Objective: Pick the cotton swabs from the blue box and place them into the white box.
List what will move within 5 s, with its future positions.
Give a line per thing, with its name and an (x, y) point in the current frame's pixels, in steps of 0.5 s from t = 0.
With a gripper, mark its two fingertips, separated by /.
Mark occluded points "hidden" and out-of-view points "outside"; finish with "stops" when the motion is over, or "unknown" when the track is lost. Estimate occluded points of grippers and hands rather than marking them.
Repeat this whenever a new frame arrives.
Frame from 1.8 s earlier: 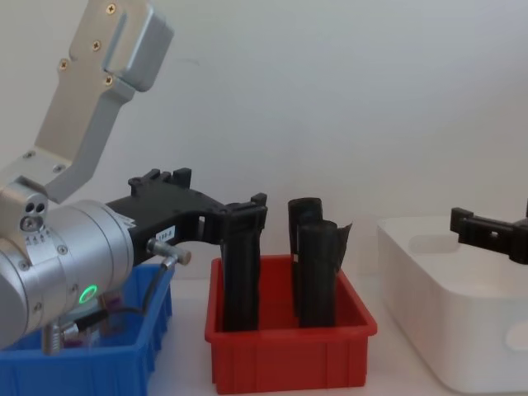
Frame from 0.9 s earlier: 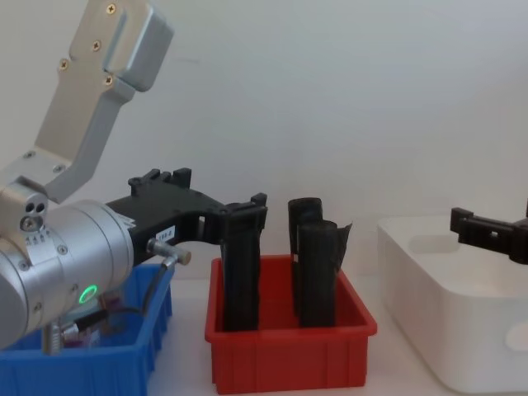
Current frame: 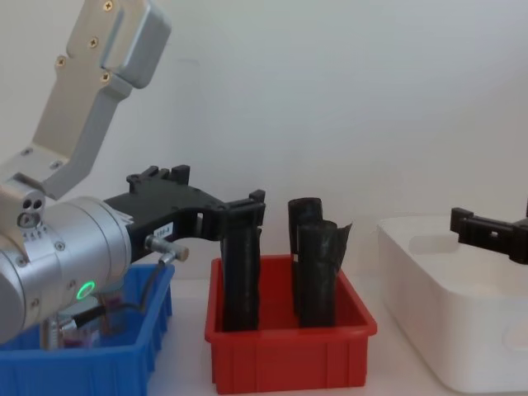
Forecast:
cotton swab jar with light blue lid: (77, 330) (77, 330) (77, 330) (77, 330) (77, 330) (77, 330) (77, 330) (76, 329) (77, 321) (89, 281) (123, 235)
left gripper: (182, 174)/(258, 202) (149, 172)/(223, 198) (101, 202)/(170, 223) (70, 231)/(136, 248) (50, 258)/(115, 275) (40, 280)/(104, 296) (44, 292)/(106, 307) (51, 298)/(104, 312) (59, 291)/(102, 302) (73, 242)/(116, 256) (107, 193)/(149, 209)

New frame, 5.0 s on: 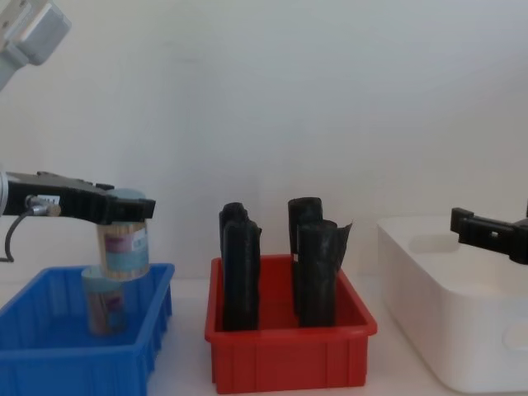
cotton swab jar with light blue lid: (123, 235) (177, 196) (198, 188) (219, 180) (236, 174) (238, 172) (238, 172) (238, 172) (236, 173) (230, 172) (246, 169)
left gripper: (107, 193)/(149, 209) (163, 153)/(202, 168) (185, 143)/(223, 158) (207, 133)/(245, 148) (225, 124)/(262, 140) (226, 123)/(264, 139) (226, 123)/(264, 139) (226, 123)/(264, 139) (226, 123)/(263, 139) (222, 122)/(267, 141) (219, 122)/(270, 142)
right gripper: (457, 219)/(526, 205) (457, 219)/(526, 205) (423, 220)/(492, 200) (389, 221)/(457, 196) (346, 220)/(412, 190) (274, 212)/(335, 175) (236, 206)/(297, 169) (219, 210)/(280, 174) (211, 209)/(260, 181) (206, 205)/(247, 183) (224, 202)/(266, 182)

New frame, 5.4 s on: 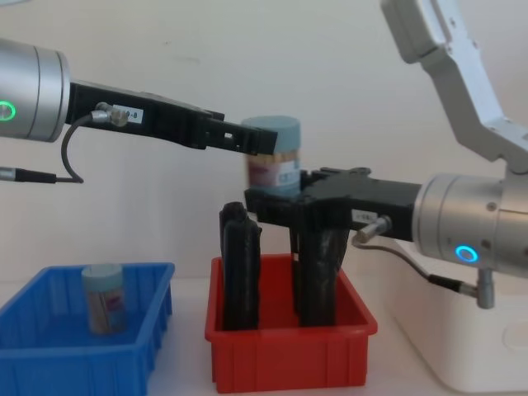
cotton swab jar with light blue lid: (272, 168) (363, 166) (446, 179) (470, 218) (459, 271) (450, 313) stops
left gripper: (218, 122)/(271, 142) (218, 122)/(271, 142) (218, 122)/(271, 142) (218, 122)/(271, 142) (218, 122)/(271, 142) (218, 122)/(271, 142) (218, 122)/(271, 142) (218, 122)/(271, 142) (215, 133)/(271, 156) (210, 147)/(271, 173) (201, 160)/(268, 188)
right gripper: (251, 200)/(293, 181) (339, 196)/(383, 179) (421, 205)/(467, 191) (446, 225)/(493, 212) (439, 247)/(487, 233) (431, 266)/(483, 252) (428, 254)/(486, 239) (439, 212)/(501, 195) (445, 207)/(510, 189) (450, 211)/(518, 195) (454, 216)/(524, 200)

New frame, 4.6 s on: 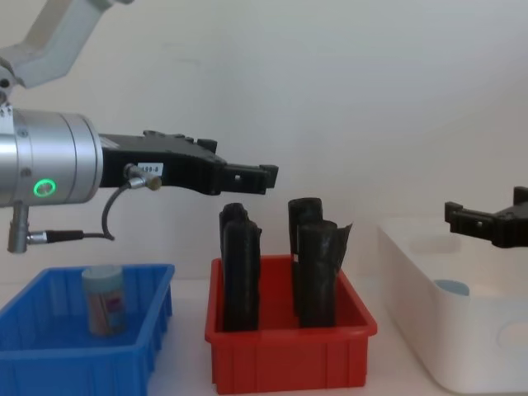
left gripper: (210, 149)/(271, 177) (199, 163)/(267, 191) (189, 173)/(263, 202) (184, 177)/(260, 205) stops
right gripper: (450, 212)/(520, 196) (455, 217)/(525, 202) (457, 219)/(526, 205) (457, 219)/(526, 204) (444, 223)/(514, 207) (413, 233)/(478, 216) (372, 245)/(431, 227) (323, 257)/(379, 236) (296, 265)/(348, 243) (285, 268)/(330, 249) (285, 254)/(326, 239)

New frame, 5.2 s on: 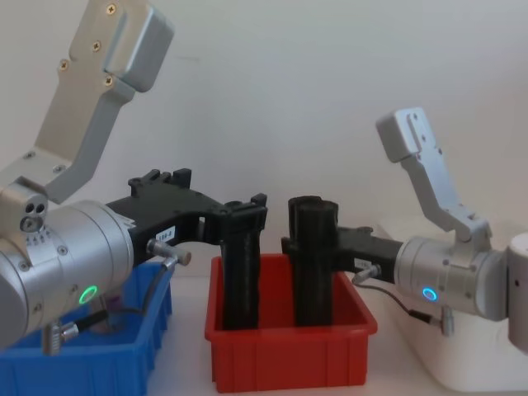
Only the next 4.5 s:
black roll of garbage bags: (315, 272) (325, 216) (379, 165) (450, 154) (494, 160) hidden hidden (526, 337) stops
right gripper: (286, 245)/(327, 232) (299, 185)/(344, 177) (350, 134)/(399, 128) (420, 121)/(473, 116) (464, 126)/(518, 121) outside outside outside outside outside

